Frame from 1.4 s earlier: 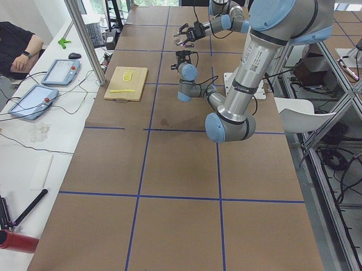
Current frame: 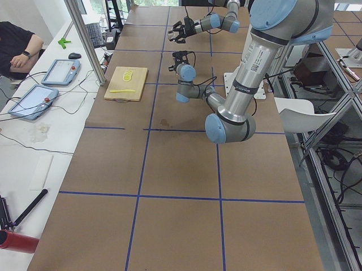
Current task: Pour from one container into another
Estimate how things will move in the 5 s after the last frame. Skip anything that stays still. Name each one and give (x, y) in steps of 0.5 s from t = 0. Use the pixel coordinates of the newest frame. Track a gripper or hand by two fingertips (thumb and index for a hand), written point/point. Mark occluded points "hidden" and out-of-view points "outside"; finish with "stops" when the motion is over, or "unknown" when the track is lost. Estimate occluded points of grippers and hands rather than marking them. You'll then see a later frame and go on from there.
metal jigger: (175, 60) (174, 69) (173, 79) (172, 88) (174, 96) (173, 105) (172, 109) (171, 113) (173, 118) (176, 123) (177, 125)
human hand with wristwatch: (11, 62)/(14, 67) (12, 63)/(15, 67) (13, 63)/(16, 68) (14, 63)/(17, 69) (15, 64)/(20, 70) stops
robot's left gripper: (175, 67)/(178, 66) (172, 72)/(175, 71) (172, 82)/(175, 81) (172, 92)/(176, 91) (174, 99)/(177, 98) (174, 107)/(177, 105) (167, 110)/(169, 107) (169, 115)/(171, 113) (172, 121)/(174, 118) (174, 125)/(176, 122) (176, 129)/(177, 126)

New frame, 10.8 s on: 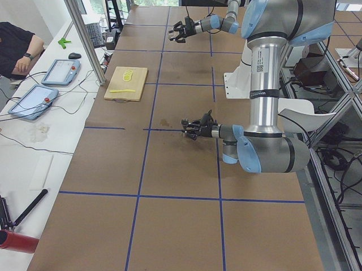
human hand with wristwatch: (16, 67)/(20, 72) (16, 67)/(20, 72) (16, 67)/(20, 72) (16, 67)/(21, 72) (16, 67)/(21, 72) (16, 66)/(20, 71) (15, 66)/(18, 71) (15, 66)/(18, 70) (14, 65)/(17, 70) (13, 65)/(16, 70) (11, 59)/(12, 64)
robot's left gripper: (182, 130)/(184, 126) (181, 132)/(185, 122) (180, 128)/(184, 116) (179, 122)/(185, 109) (177, 114)/(185, 103) (165, 114)/(176, 105) (140, 127)/(154, 119) (120, 146)/(135, 139) (114, 164)/(127, 152) (127, 187)/(137, 171) (149, 202)/(157, 183)

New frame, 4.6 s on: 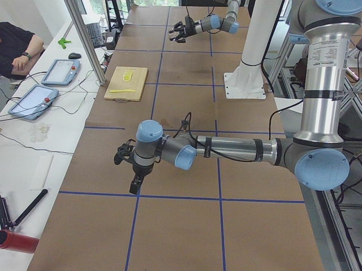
small clear glass: (172, 36) (173, 36) (174, 36) (179, 40) (183, 43) (185, 46) stops
human hand with wristwatch: (12, 64)/(16, 69) (10, 57)/(11, 62) (7, 50)/(6, 55) (5, 41)/(3, 45) (3, 32)/(1, 35) (2, 29)/(0, 32) (2, 28)/(0, 29) (3, 26)/(0, 27) (3, 25)/(0, 25) stops
robot's left gripper: (135, 193)/(143, 176) (151, 204)/(160, 185) stops
robot's right gripper: (169, 39)/(168, 32) (169, 39)/(168, 33) (171, 39)/(170, 33) (176, 40)/(175, 36) (180, 46)/(180, 42) (182, 49)/(182, 45) stops

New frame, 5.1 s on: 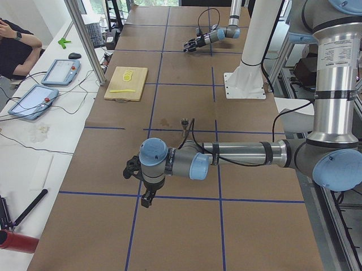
robot's right gripper: (183, 51)/(183, 46) (184, 51)/(184, 45) (183, 46)/(183, 40) (180, 44)/(180, 37) (172, 41)/(172, 34) (168, 29)/(167, 23) (174, 12)/(171, 6) (184, 8)/(183, 4) (187, 7)/(186, 3) stops

